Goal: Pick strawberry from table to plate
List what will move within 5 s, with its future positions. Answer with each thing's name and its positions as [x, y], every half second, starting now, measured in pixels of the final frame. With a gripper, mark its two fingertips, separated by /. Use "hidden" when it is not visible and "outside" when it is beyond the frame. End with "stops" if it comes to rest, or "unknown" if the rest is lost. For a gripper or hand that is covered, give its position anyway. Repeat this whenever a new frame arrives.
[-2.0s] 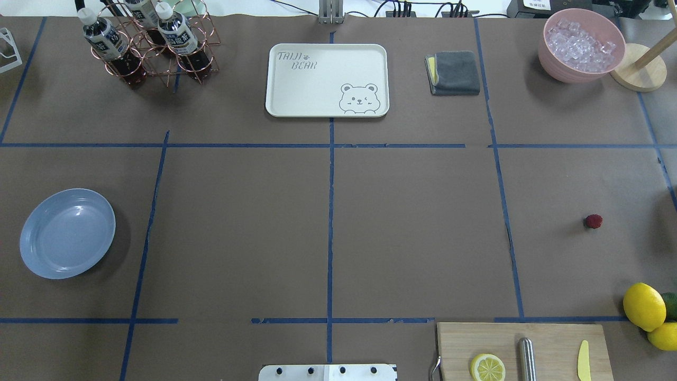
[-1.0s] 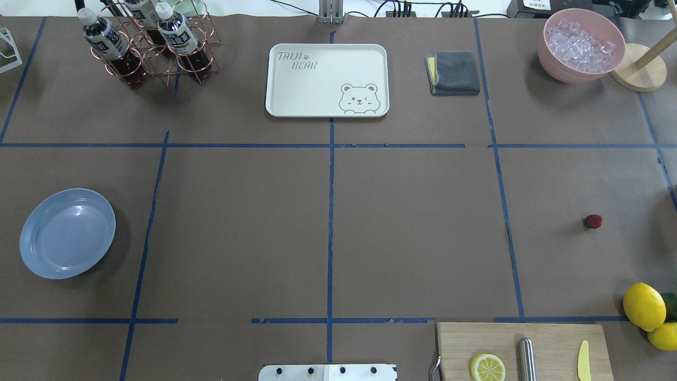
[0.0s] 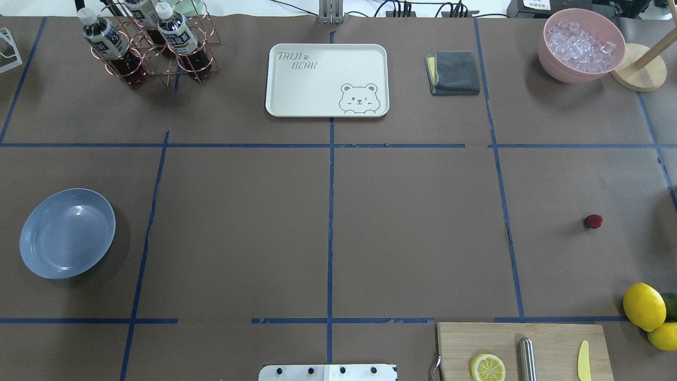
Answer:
blue plate: [68, 234] [68, 234] [68, 234] [77, 232] [183, 210] [227, 203] [333, 225] [334, 220] [329, 222] stops
robot's left gripper: outside/[6, 184] [12, 200]/[29, 205] [26, 218]/[41, 224] [47, 219]/[48, 220] [130, 203]/[131, 203] [266, 207]/[267, 207] [304, 222]/[305, 222] [295, 216]/[296, 216] [287, 216]/[293, 216] [215, 175]/[247, 182] [34, 90]/[72, 112]
robot's right gripper: outside outside outside outside outside outside outside outside outside outside [664, 163]/outside

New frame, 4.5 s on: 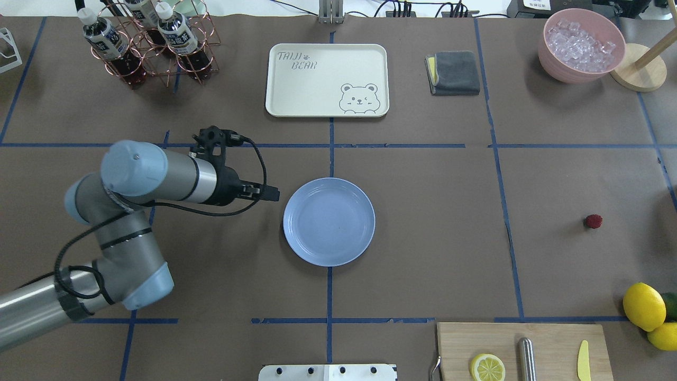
red strawberry: [593, 221] [593, 221] [593, 221] [593, 221] [593, 221] hidden hidden [577, 215] [506, 193] [418, 186] hidden
robot's left gripper: [213, 173]/[244, 180] [30, 88]/[68, 111] outside outside stops
robot's right gripper: outside [663, 164]/outside [638, 168]/[668, 157] [622, 193]/[657, 184] [591, 216]/[625, 208] [581, 222]/[610, 214] [583, 218]/[594, 215] [567, 207]/[577, 204] [472, 182]/[483, 180] [367, 183]/[379, 183] [329, 200]/[340, 201]

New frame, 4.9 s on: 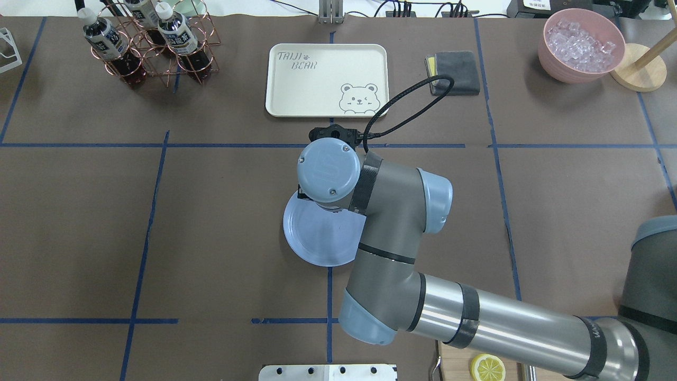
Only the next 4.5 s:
robot's right gripper: [330, 198]/[341, 199] [326, 210]/[337, 211] [327, 213]/[338, 214] [316, 214]/[343, 215] [319, 173]/[361, 174] [421, 123]/[464, 118] [572, 105]/[613, 91] outside outside outside

